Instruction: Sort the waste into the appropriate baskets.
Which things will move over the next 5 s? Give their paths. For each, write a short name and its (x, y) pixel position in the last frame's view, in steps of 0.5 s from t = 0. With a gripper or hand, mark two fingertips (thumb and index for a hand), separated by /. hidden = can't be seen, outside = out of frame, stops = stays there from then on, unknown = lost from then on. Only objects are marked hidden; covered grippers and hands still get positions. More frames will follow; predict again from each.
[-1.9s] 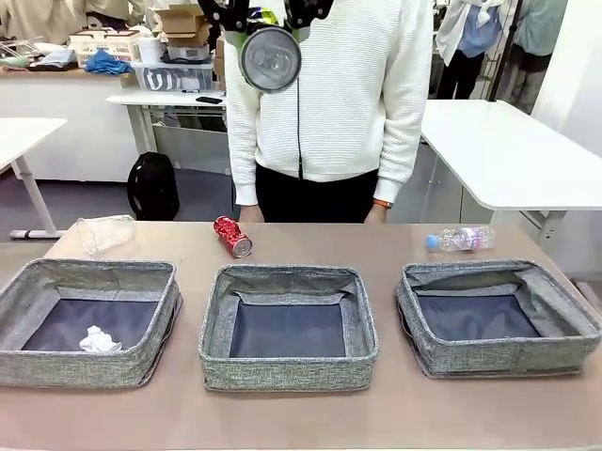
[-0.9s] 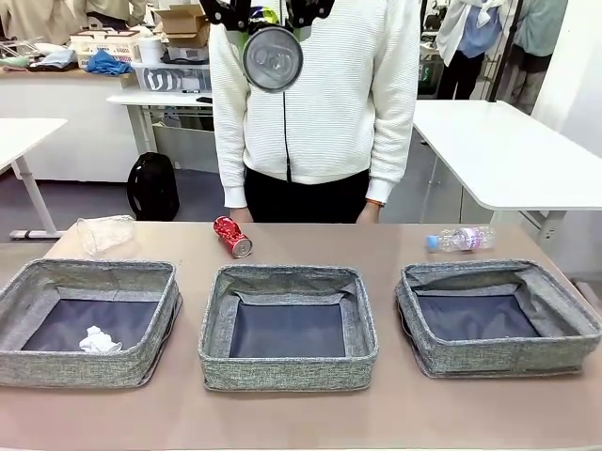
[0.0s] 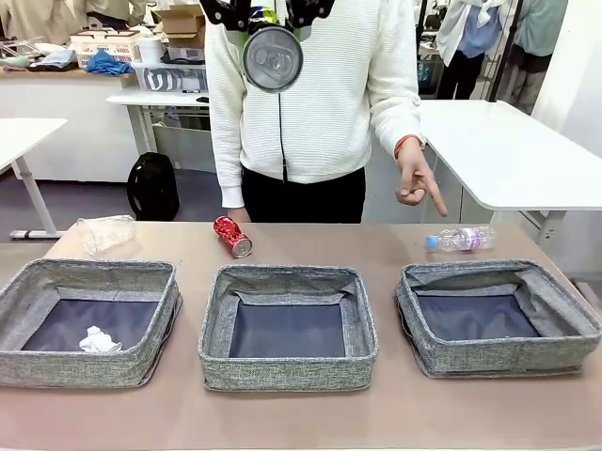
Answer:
black and green drink can: (271, 48) (271, 48) (320, 91) (381, 155) (429, 215) (476, 275) (460, 305) (444, 318) stops
hand on the left: (248, 228)/(242, 242) (247, 228)/(241, 242) (246, 228)/(240, 242) (245, 228)/(240, 242) (245, 228)/(240, 242) (245, 228)/(240, 242) (245, 228)/(239, 242) (244, 228)/(238, 242) (235, 230)/(228, 244) (223, 232)/(217, 246) (227, 232)/(220, 246)
hand on the right: (404, 195)/(445, 214) (409, 195)/(451, 216) (409, 196)/(450, 218) (410, 197)/(450, 220) (411, 199)/(451, 222) (412, 200)/(452, 223) (411, 201)/(452, 225) (401, 198)/(431, 221) (372, 207)/(389, 226) (342, 223)/(349, 236) (339, 225)/(346, 239)
robot's right gripper: (286, 65)/(246, 68) (286, 65)/(246, 68) (312, 91)/(276, 94) (461, 217)/(434, 213) (510, 299)/(487, 289) (491, 298)/(470, 286) (497, 294)/(463, 275) (503, 291)/(458, 263) (477, 258)/(453, 212) (483, 202)/(498, 123) (457, 217)/(459, 144)

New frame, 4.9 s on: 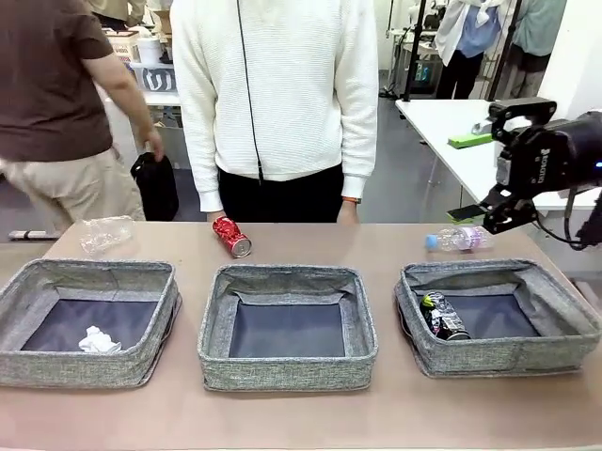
hand on the left: (226, 232)/(219, 246) (230, 231)/(224, 245) (249, 230)/(242, 244) (244, 225)/(236, 235) (227, 213)/(214, 219) (200, 204)/(176, 211) (172, 195)/(137, 204) (174, 195)/(139, 204) (177, 195)/(143, 206) stops
robot's left gripper: outside outside outside outside outside outside outside (21, 223)/(31, 229) (46, 208)/(34, 192) (61, 198)/(35, 181) (104, 201)/(78, 185)
robot's right gripper: (454, 217)/(454, 145) (466, 215)/(469, 141) stops

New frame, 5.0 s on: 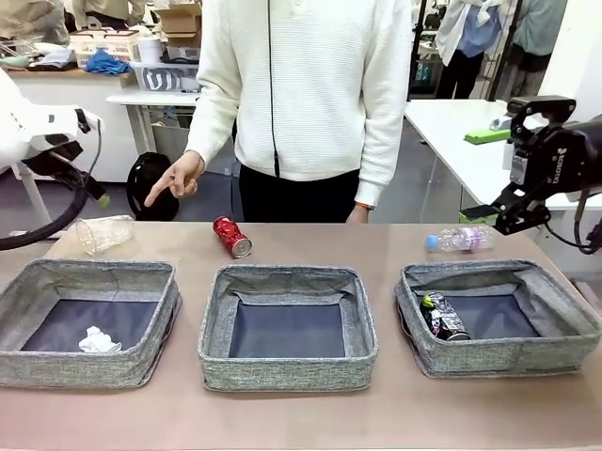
clear plastic cup: (105, 234) (105, 234) (105, 234) (105, 234) (106, 234) (103, 230) (81, 222) (8, 211) (18, 225) (100, 213) (169, 183)
hand on the left: (180, 195)/(147, 206) (181, 196)/(147, 206) (181, 196)/(148, 207) (182, 198)/(149, 209) (181, 197)/(148, 209) (180, 197)/(147, 208) (184, 200)/(159, 210) (208, 215)/(211, 224) (217, 227)/(211, 240) stops
hand on the right: (347, 226)/(353, 241) (347, 226)/(353, 241) (347, 226)/(353, 241) (347, 226)/(353, 241) (346, 226)/(352, 241) (344, 226)/(350, 240) (341, 225)/(346, 240) (332, 225)/(338, 239) (327, 224)/(333, 238) (329, 224)/(335, 238) (333, 225)/(339, 239)
robot's left gripper: (104, 201)/(78, 185) (114, 220)/(94, 203) (116, 234)/(98, 216) (120, 236)/(103, 220) (116, 236)/(107, 229) (112, 234)/(107, 230) (101, 220)/(95, 216) outside outside (90, 213)/(79, 212) (214, 188)/(195, 190)

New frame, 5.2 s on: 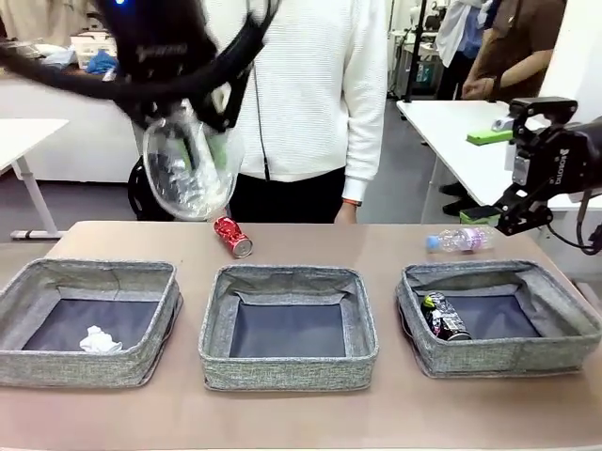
clear plastic cup: (193, 166) (202, 133) (212, 100) (260, 73) (273, 69) (273, 70) (273, 70) (273, 70) (273, 70) (273, 70) (276, 126)
hand on the left: (225, 228)/(218, 241) (229, 228)/(223, 241) (234, 228)/(228, 241) (236, 228)/(229, 241) (236, 228)/(229, 241) (237, 228)/(230, 241) (261, 210)/(253, 225) (287, 194)/(273, 214) (292, 206)/(265, 233) stops
robot's left gripper: (220, 167)/(199, 168) (239, 106)/(216, 109) (244, 107)/(222, 110) (293, 79)/(270, 86) (295, 81)/(272, 88) (295, 81)/(273, 88) (295, 81)/(273, 88) (295, 81)/(273, 88) (295, 81)/(273, 88) (295, 81)/(273, 88) (287, 131)/(268, 136)

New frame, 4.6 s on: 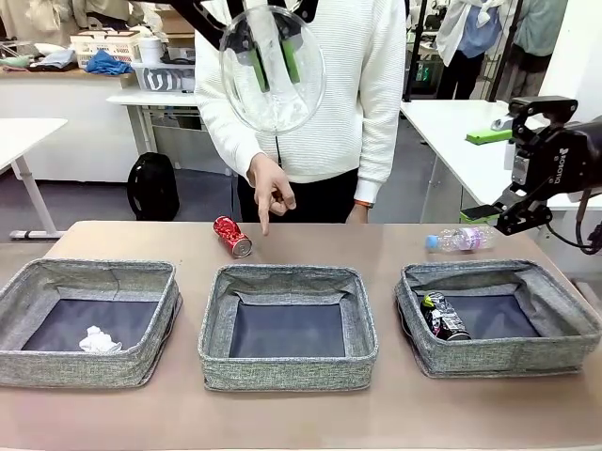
clear plastic cup: (273, 70) (277, 140) (280, 211) (284, 282) (279, 292) (275, 303) stops
hand on the left: (293, 208)/(265, 235) (293, 208)/(265, 235) (293, 208)/(265, 235) (293, 208)/(265, 235) outside outside (224, 226)/(218, 240) (220, 226)/(214, 240) (230, 226)/(224, 239) (241, 225)/(233, 239) (243, 224)/(236, 238)
hand on the right: (346, 225)/(352, 240) (346, 225)/(351, 240) (346, 225)/(351, 240) (345, 225)/(351, 240) (344, 225)/(349, 240) (342, 225)/(348, 240) (331, 225)/(337, 239) (326, 225)/(332, 239) (334, 225)/(339, 239) (341, 225)/(347, 239) (351, 207)/(348, 218)
robot's left gripper: (295, 81)/(273, 88) (281, 167)/(263, 171) (277, 292)/(262, 294) (301, 264)/(266, 271) (306, 259)/(265, 270) (313, 251)/(256, 267) (320, 200)/(266, 234) (139, 165)/(114, 214) (59, 141)/(60, 203) (78, 138)/(73, 198) (75, 139)/(71, 198)

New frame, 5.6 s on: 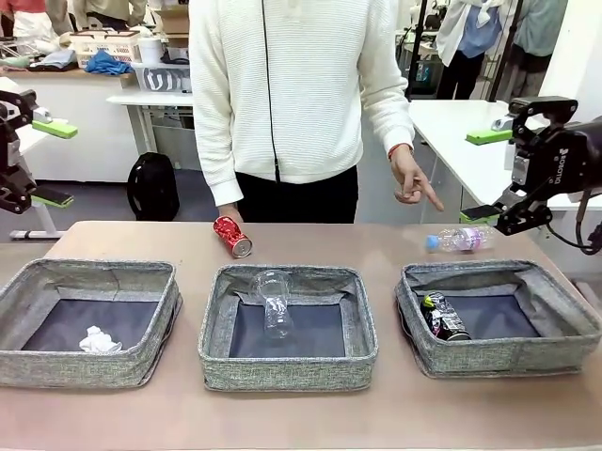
robot's right gripper: (467, 216)/(471, 141) (467, 216)/(471, 141) (459, 206)/(456, 142) (478, 189)/(454, 152) (483, 201)/(453, 172) (483, 216)/(451, 218) (494, 195)/(480, 214) (493, 196)/(477, 215) (478, 203)/(477, 229) (472, 221)/(482, 245) (463, 226)/(470, 248)

